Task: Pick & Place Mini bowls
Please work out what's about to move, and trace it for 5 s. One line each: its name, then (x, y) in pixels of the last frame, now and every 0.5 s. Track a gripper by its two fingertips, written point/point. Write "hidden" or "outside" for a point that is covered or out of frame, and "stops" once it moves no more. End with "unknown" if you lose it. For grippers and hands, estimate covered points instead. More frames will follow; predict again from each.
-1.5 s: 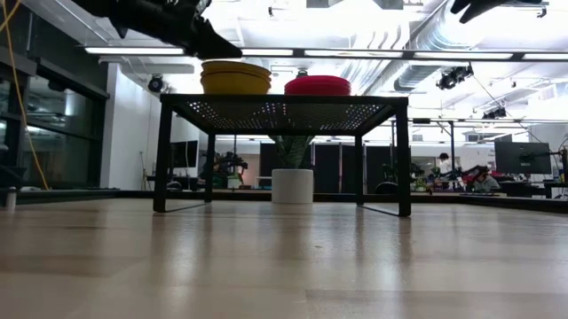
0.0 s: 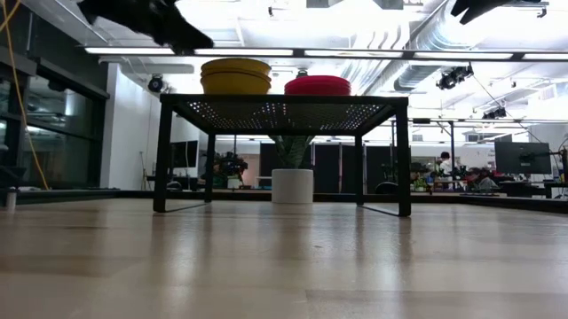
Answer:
robot's left gripper: (215, 45)/(213, 42) (162, 34)/(159, 29) (152, 58)/(149, 54) (159, 58)/(157, 54) (152, 48)/(151, 44) (153, 47)/(151, 42) (154, 80)/(152, 77) (153, 92)/(150, 91) stops
robot's right gripper: (453, 14)/(461, 20) (462, 26)/(468, 37) (450, 53)/(454, 67) (449, 64)/(451, 79) (438, 59)/(438, 74) (434, 66)/(431, 80) (437, 86)/(432, 95) stops

